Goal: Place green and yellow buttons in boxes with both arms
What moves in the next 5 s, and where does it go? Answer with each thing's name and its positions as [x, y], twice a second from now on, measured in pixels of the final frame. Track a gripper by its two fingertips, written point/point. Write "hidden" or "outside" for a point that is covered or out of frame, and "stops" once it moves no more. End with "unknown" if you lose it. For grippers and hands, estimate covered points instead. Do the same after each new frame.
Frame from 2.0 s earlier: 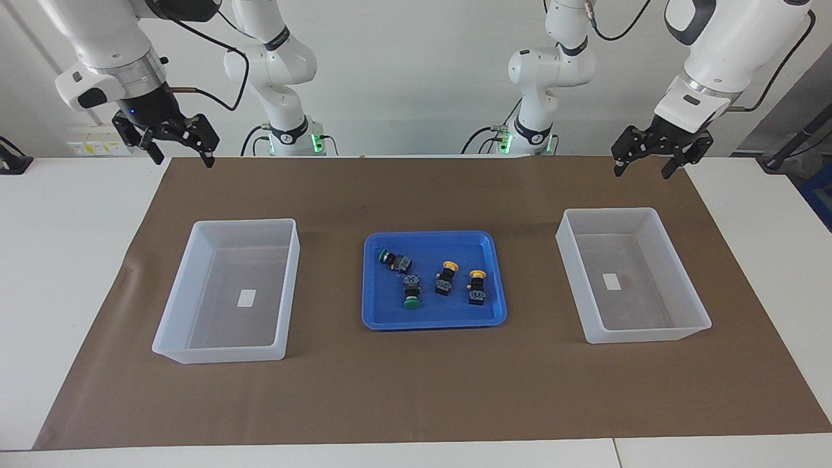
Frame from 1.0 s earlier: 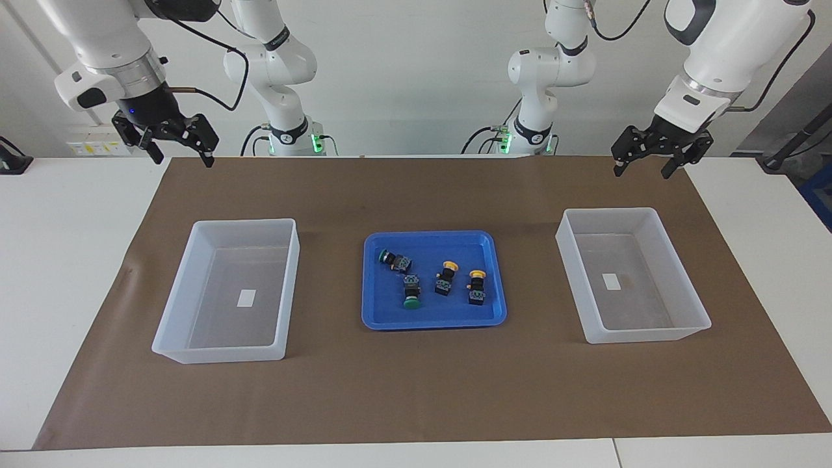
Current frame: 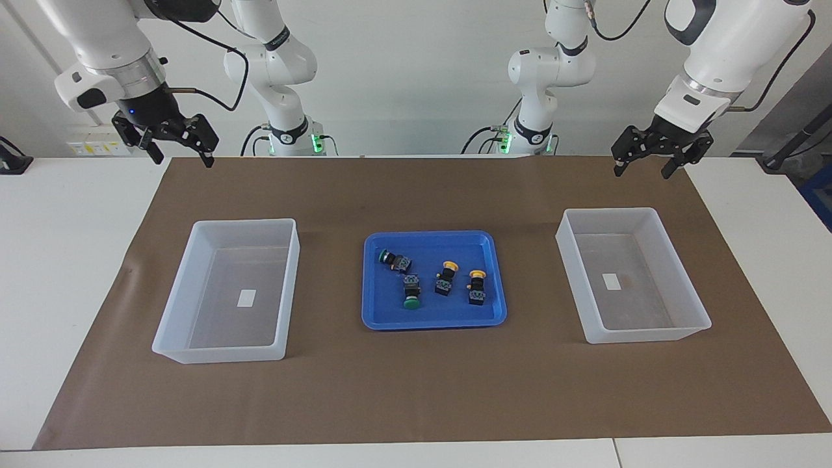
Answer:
green button: [412, 291] [412, 291] [412, 291] [412, 291] [412, 291] [412, 291] [410, 293] [390, 287] [299, 271] [243, 270] [239, 275]
robot's left gripper: [620, 172]/[665, 174] [620, 172]/[665, 174] [620, 172]/[665, 174] [620, 172]/[665, 174] [620, 172]/[665, 174] [620, 172]/[665, 174] [606, 177]/[651, 179] [541, 207]/[584, 211] [494, 247]/[533, 250] [476, 268]/[513, 271] [463, 291]/[497, 291]
robot's right gripper: [161, 161]/[208, 164] [175, 161]/[222, 166] [244, 216]/[288, 221] [340, 272]/[377, 281] [388, 292]/[423, 300] [390, 299]/[426, 303] [396, 301]/[420, 304] [392, 301]/[408, 304] [298, 268]/[315, 270] [228, 282]/[245, 282] [236, 283]/[251, 284]

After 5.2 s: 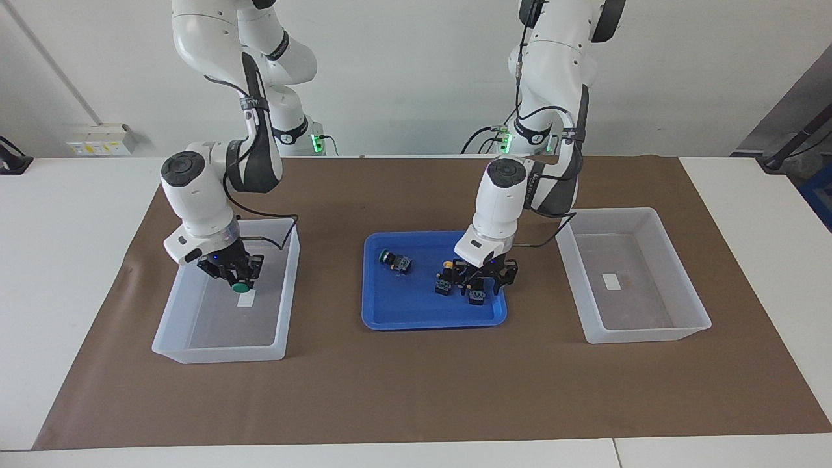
green button: [241, 276] [242, 291] stops
green button: [395, 261] [395, 261] [395, 261] [395, 261] [395, 261] [395, 261] [395, 262] [392, 262] [348, 259] [258, 271] [225, 282]
yellow button: [477, 287] [475, 286] [493, 273] [561, 266] [629, 273] [654, 277] [642, 281] [633, 286] stops
robot's left gripper: [464, 293]/[495, 293] [466, 293]/[482, 293] [483, 280]/[500, 279] [549, 273]/[566, 268] [616, 279]/[633, 275] [645, 284]/[661, 280] [634, 289]/[650, 285] [628, 290]/[656, 283] [607, 273]/[640, 268] [533, 266]/[567, 266] [460, 264]/[491, 266]
robot's right gripper: [235, 286]/[250, 286] [235, 302]/[250, 302] [214, 286]/[255, 286] [279, 264]/[320, 257] [353, 273]/[389, 260] [385, 271]/[416, 255] [387, 274]/[408, 262] [391, 274]/[406, 266] [344, 262]/[364, 256] [232, 278]/[253, 275] [220, 285]/[239, 283]

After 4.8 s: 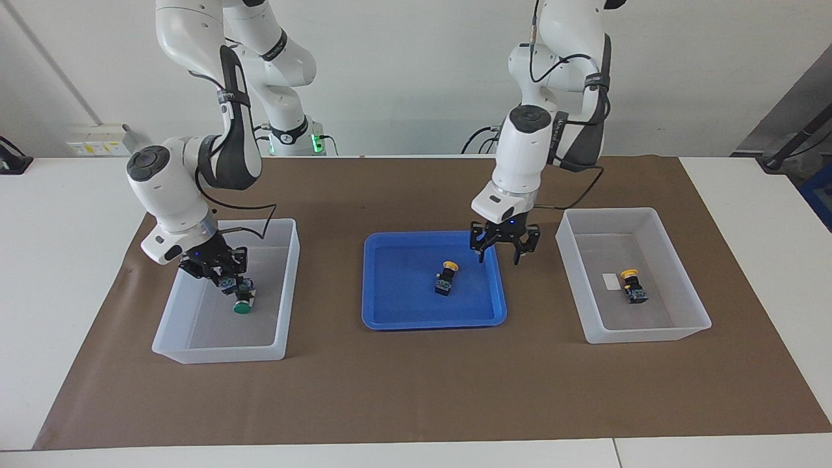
green button: [224, 279] [225, 285] [212, 291] stops
yellow button: [446, 278] [446, 278] [445, 278] [465, 275] [529, 265] [620, 272] [656, 277] [632, 286] [618, 291] stops
robot's left gripper: [486, 261]/[518, 263] [434, 273]/[464, 275] [433, 282]/[454, 284] [447, 284]/[463, 284] [520, 271]/[537, 268] [610, 279]/[625, 274] [649, 283]/[664, 277] [618, 295]/[632, 291] [608, 295]/[638, 288] [616, 270]/[654, 266] [603, 227]/[648, 225]
robot's right gripper: [220, 284]/[240, 281] [221, 289]/[242, 286] [207, 287]/[248, 283] [178, 251]/[224, 253] [154, 190]/[201, 197] [127, 144]/[173, 155] [137, 147]/[183, 157] [144, 149]/[190, 158] [157, 151]/[202, 157] [158, 151]/[203, 156] [164, 152]/[209, 156]

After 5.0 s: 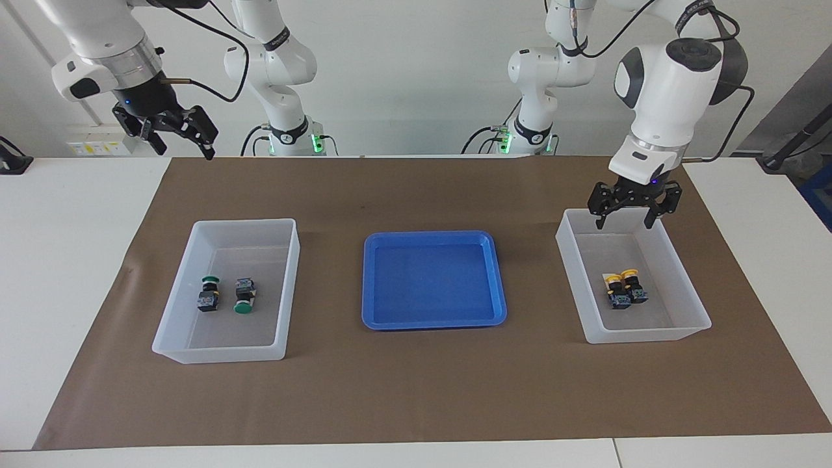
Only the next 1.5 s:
robot's left gripper: [603, 225]/[648, 224] [618, 188]/[665, 187] stops

